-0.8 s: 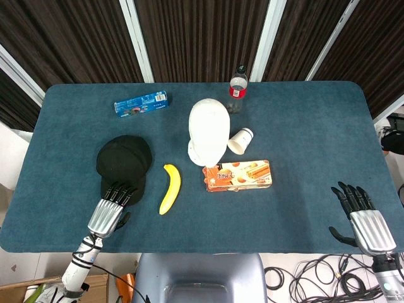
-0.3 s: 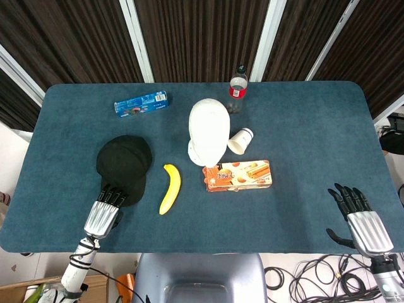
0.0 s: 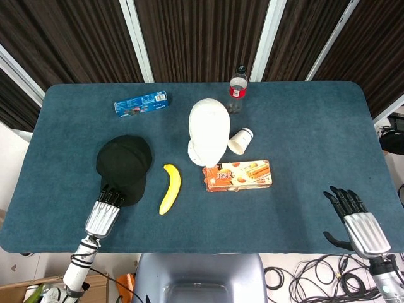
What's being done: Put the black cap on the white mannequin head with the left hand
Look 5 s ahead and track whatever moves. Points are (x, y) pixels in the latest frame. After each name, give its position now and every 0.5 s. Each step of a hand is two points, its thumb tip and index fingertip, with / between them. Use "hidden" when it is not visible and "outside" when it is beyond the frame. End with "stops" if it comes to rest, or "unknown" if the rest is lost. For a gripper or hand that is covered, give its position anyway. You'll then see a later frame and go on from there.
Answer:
black baseball cap: (124, 169) (124, 167) (125, 163) (114, 148) (97, 118) (138, 88) (187, 97) (209, 109) (212, 118) (212, 118) (207, 124)
left robot hand: (118, 202)/(125, 196) (122, 197)/(128, 191) (122, 191)/(128, 187) (106, 178)/(107, 172) (87, 159)/(85, 153) (117, 135)/(121, 129) (160, 128)/(166, 123) (182, 132)/(189, 127) (187, 140)/(193, 135) (188, 144)/(193, 129) (189, 153)/(197, 138)

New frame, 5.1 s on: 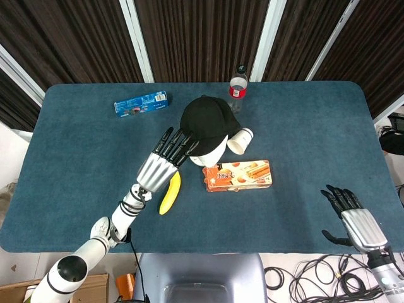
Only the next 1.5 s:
left robot hand: (189, 155)/(198, 141) (147, 167)/(151, 146) (94, 193)/(93, 163) (54, 222)/(48, 184)

